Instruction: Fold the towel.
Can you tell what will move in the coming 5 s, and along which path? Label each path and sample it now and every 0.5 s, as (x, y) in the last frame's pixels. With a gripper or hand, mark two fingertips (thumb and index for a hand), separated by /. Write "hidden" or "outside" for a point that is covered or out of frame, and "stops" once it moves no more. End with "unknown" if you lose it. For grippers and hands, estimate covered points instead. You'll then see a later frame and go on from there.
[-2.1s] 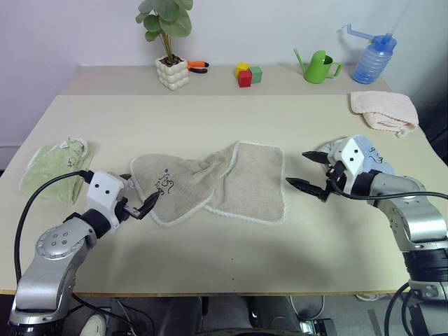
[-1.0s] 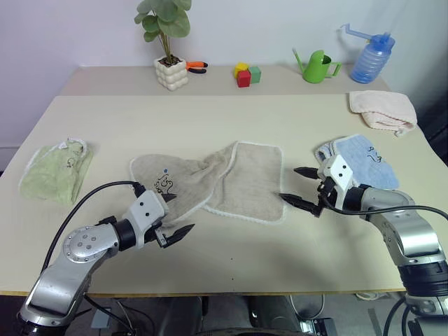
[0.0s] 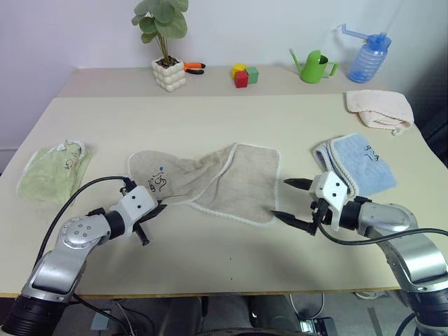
beige towel with white trim: (211, 181) (211, 181) (209, 183) (205, 185) (202, 188) (202, 188) (202, 187) (199, 106) (202, 130) (208, 190) (206, 180)
left gripper: (162, 202)/(167, 204) (169, 197)/(174, 200) (158, 204)/(163, 208) (147, 212)/(152, 215) (136, 219)/(140, 223) (139, 220)/(143, 223) (140, 220)/(145, 223) (106, 76)/(109, 80) (103, 123)/(107, 127) (119, 211)/(123, 215) (126, 172)/(131, 176)
right gripper: (283, 181)/(270, 211) (257, 197)/(251, 231) (264, 184)/(256, 209) (271, 166)/(260, 190) (279, 148)/(264, 171) (271, 132)/(260, 157) (265, 141)/(264, 145) (304, 63)/(304, 66) (307, 113)/(305, 120) (304, 196)/(301, 202) (289, 154)/(287, 160)

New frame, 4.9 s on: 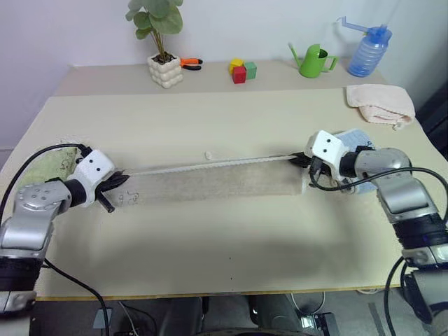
beige towel with white trim: (206, 181) (206, 180) (206, 179) (204, 178) (204, 178) (218, 178) (228, 179) (212, 182) (211, 182) stops
left gripper: (126, 172)/(130, 176) (125, 169)/(135, 178) (117, 153)/(139, 166) (162, 166)/(182, 187) (211, 184)/(226, 211) (209, 185)/(224, 211) (208, 184)/(224, 209) (206, 183)/(223, 208) (204, 182)/(221, 207) (202, 174)/(220, 197) (178, 183)/(201, 199)
right gripper: (290, 155)/(288, 160) (287, 150)/(283, 160) (307, 155)/(292, 176) (303, 179)/(290, 195) (281, 182)/(279, 177) (303, 177)/(302, 173) (297, 176)/(296, 175) (254, 184)/(250, 189) (254, 178)/(248, 189) (251, 175)/(248, 178) (250, 164)/(245, 171)

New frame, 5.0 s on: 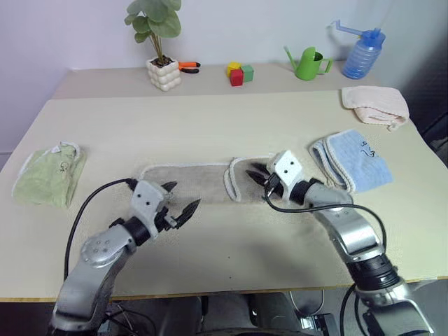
beige towel with white trim: (208, 182) (208, 182) (205, 181) (198, 179) (195, 176) (208, 176) (221, 176) (223, 178) (223, 180) stops
left gripper: (178, 183)/(201, 199) (167, 197)/(175, 200) (156, 193)/(159, 190) (138, 178)/(142, 176) (145, 168)/(148, 166) (193, 169)/(197, 168) (240, 171)/(245, 170) (231, 166)/(235, 166) (212, 158)/(215, 158) (207, 167)/(211, 168) (191, 168)/(194, 168)
right gripper: (250, 164)/(245, 171) (237, 164)/(231, 191) (232, 166)/(224, 200) (234, 170)/(226, 203) (243, 170)/(233, 202) (255, 171)/(243, 201) (267, 171)/(253, 200) (265, 167)/(255, 187) (264, 154)/(259, 164) (242, 158)/(238, 163) (255, 160)/(241, 171)

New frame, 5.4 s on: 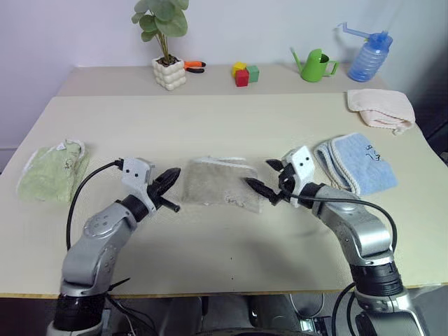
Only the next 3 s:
beige towel with white trim: (222, 183) (222, 183) (226, 173) (335, 139) (372, 162) (365, 160) (374, 161)
left gripper: (178, 168)/(181, 169) (185, 185)/(188, 187) (190, 190)/(193, 192) (203, 185)/(206, 187) (213, 186)/(216, 188) (203, 176)/(206, 178) (172, 181)/(175, 181)
right gripper: (265, 161)/(244, 178) (239, 184)/(230, 184) (238, 173)/(234, 170) (342, 136)/(341, 132) (377, 174)/(378, 169) (416, 133)/(420, 121) (305, 153)/(281, 174)
human hand: outside outside outside outside outside (434, 87)/(426, 85) (374, 92)/(353, 94)

